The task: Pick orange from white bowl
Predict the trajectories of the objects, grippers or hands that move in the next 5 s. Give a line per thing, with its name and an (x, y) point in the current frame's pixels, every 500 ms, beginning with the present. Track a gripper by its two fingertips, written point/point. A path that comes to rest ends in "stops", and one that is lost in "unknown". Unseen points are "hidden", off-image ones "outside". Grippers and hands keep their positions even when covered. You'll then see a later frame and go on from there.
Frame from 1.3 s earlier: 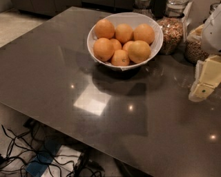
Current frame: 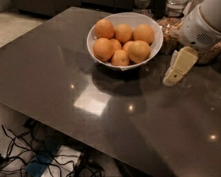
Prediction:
robot gripper with cream fingers: (168, 83)/(171, 34) (154, 78)/(163, 34) (141, 73)/(155, 34) (132, 68)/(149, 34) (131, 63)/(147, 34) (129, 59)/(145, 34) (130, 57)/(144, 35) (128, 59)/(143, 36) (126, 62)/(141, 39) (128, 64)/(141, 41) (129, 64)/(141, 43)

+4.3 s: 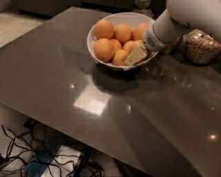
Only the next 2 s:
yellowish orange: (139, 51) (140, 51) (138, 49) (136, 43) (136, 34)
robot gripper with cream fingers: (127, 64)/(142, 41) (128, 64)/(141, 42) (129, 62)/(140, 40) (130, 57)/(139, 35) (131, 49)/(141, 25)

